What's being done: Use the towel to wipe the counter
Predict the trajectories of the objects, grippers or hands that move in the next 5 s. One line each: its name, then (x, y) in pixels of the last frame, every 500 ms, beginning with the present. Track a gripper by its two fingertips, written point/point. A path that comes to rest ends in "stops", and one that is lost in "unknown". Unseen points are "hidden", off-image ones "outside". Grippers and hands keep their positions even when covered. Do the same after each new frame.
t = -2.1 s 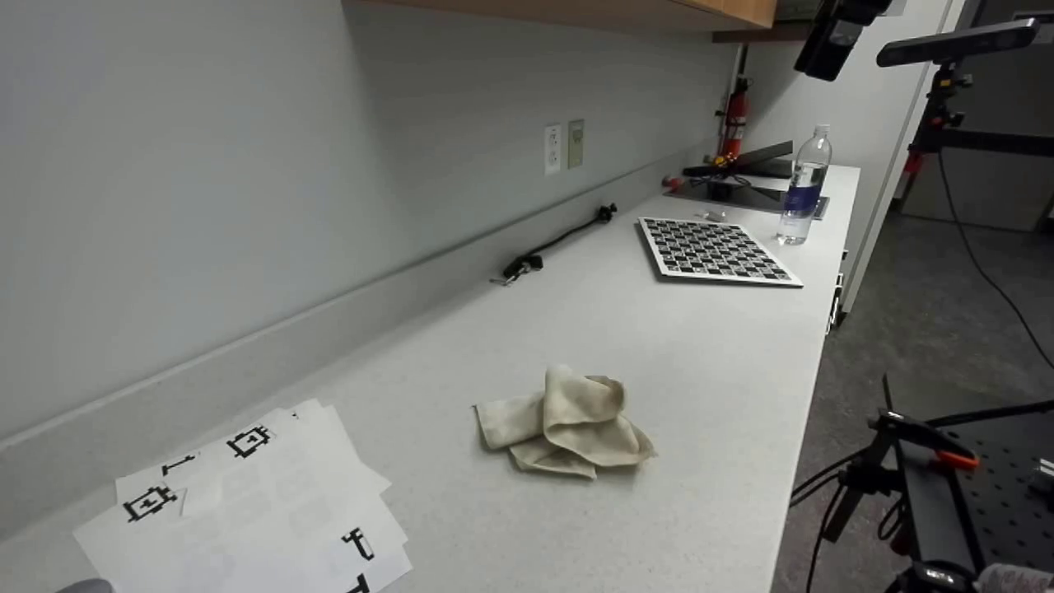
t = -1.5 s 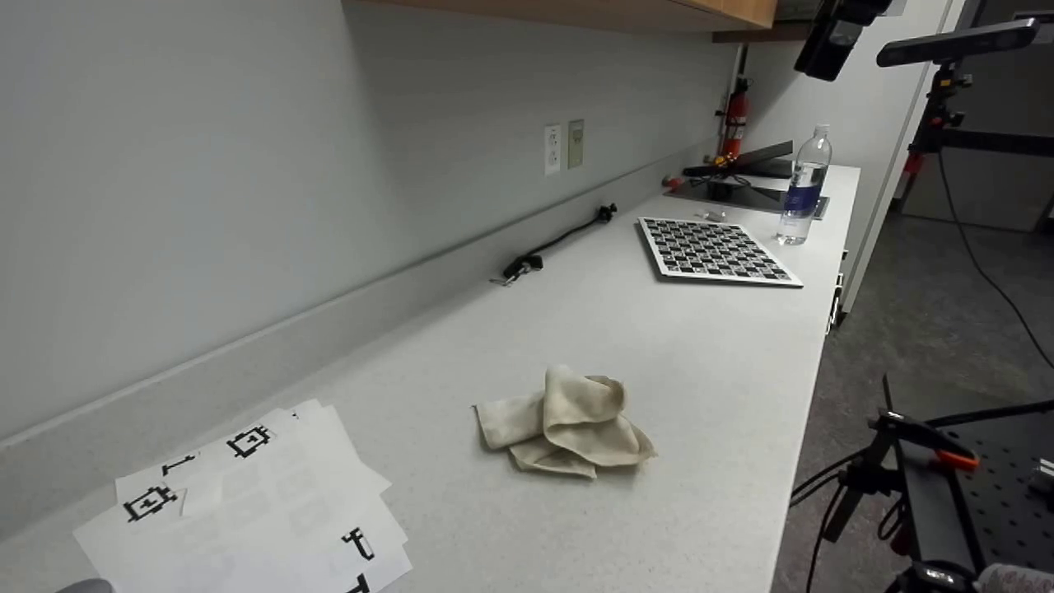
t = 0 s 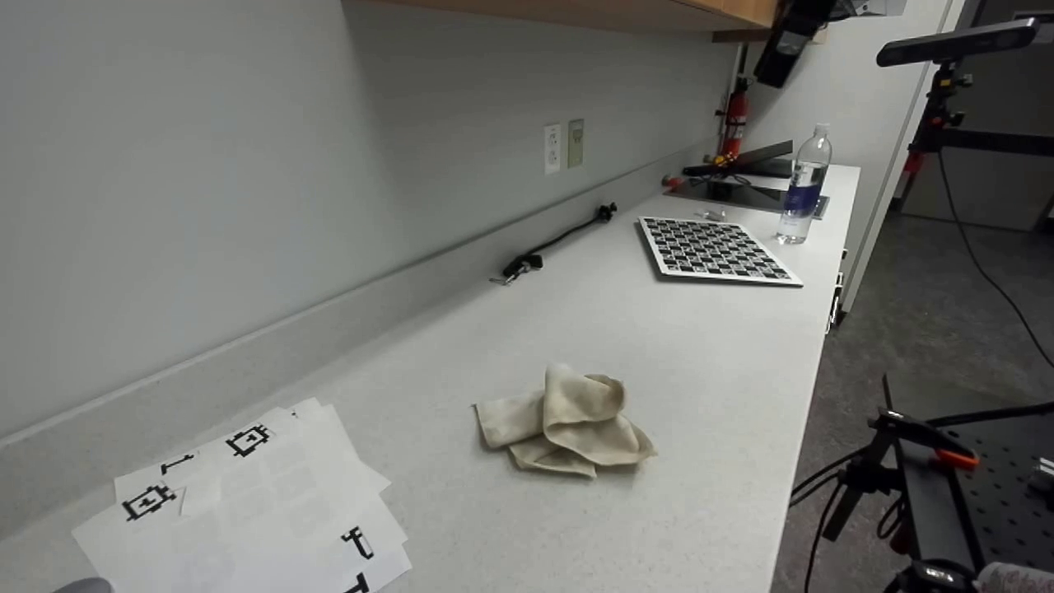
gripper: (761, 77)/(765, 86) (664, 120)/(653, 134) (662, 114)/(651, 127) (673, 135)/(662, 152) (702, 214)/(696, 242) (670, 282)/(661, 317) (625, 343)/(608, 382) (603, 350)/(583, 391) (607, 353)/(587, 393) (600, 386)/(581, 427) (567, 402)/(548, 445)

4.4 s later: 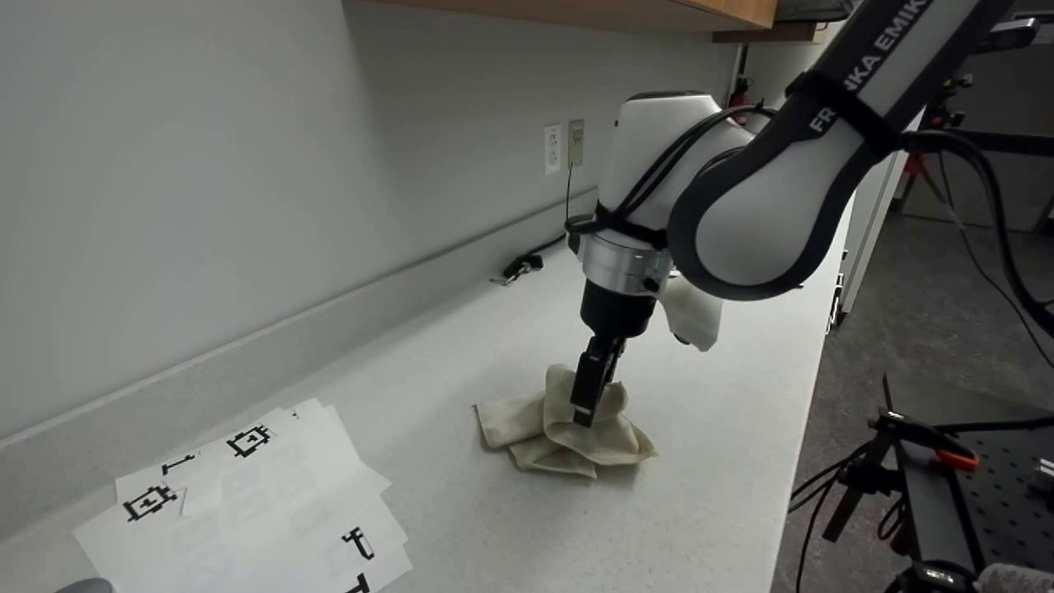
beige towel: (565, 423) (548, 426) (530, 428) (551, 392) (571, 356) (600, 334) (598, 348) (559, 387) (512, 435) (513, 431) (552, 384)
gripper: (603, 378)/(584, 419) (574, 402)/(555, 446) (552, 403)/(538, 432) (548, 397)/(546, 402) (573, 343)/(571, 346) (620, 312)/(617, 315) (616, 341)/(613, 344) (577, 376)/(575, 379) (524, 438)/(522, 443) (529, 423)/(527, 428) (563, 374)/(561, 377)

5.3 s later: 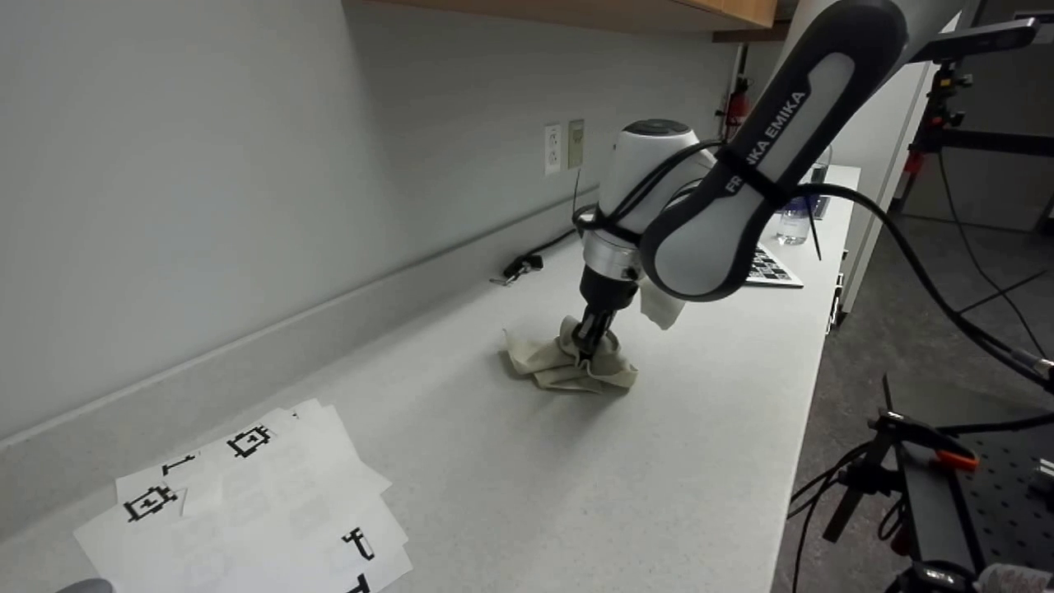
beige towel: (573, 359) (583, 361) (562, 390) (522, 429) (538, 412) (567, 389) (621, 354) (609, 366) (565, 405) (519, 507) (525, 473)
gripper: (587, 355)/(585, 358) (617, 345)/(615, 348) (578, 381)/(576, 385) (523, 449)/(521, 454) (528, 439)/(526, 443) (588, 375)/(586, 378) (645, 339)/(643, 341) (629, 354)/(627, 357) (579, 405)/(577, 409) (537, 502)/(537, 508) (548, 461)/(547, 467)

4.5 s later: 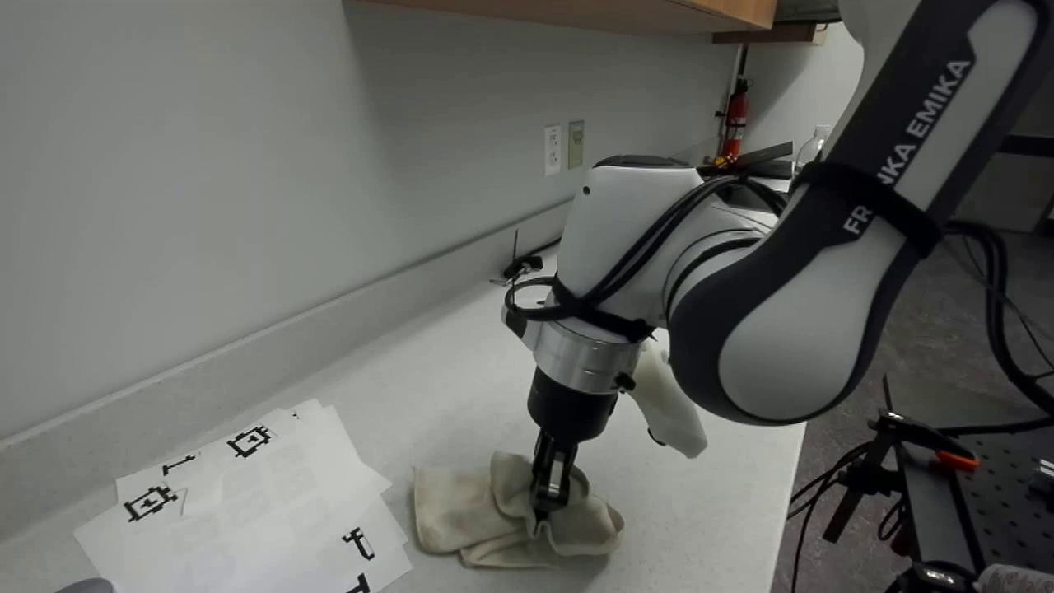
beige towel: (516, 514) (529, 467) (586, 377) (581, 380) (575, 383) (571, 391) (569, 408) (567, 425) stops
gripper: (537, 505)/(536, 511) (550, 454)/(549, 460) (606, 371)/(604, 374) (635, 345)/(632, 347) (608, 358)/(606, 361) (581, 373)/(572, 386) (586, 355)/(563, 387) (595, 346)/(569, 379) (615, 320)/(592, 351) (661, 287)/(648, 318) (677, 271)/(669, 302)

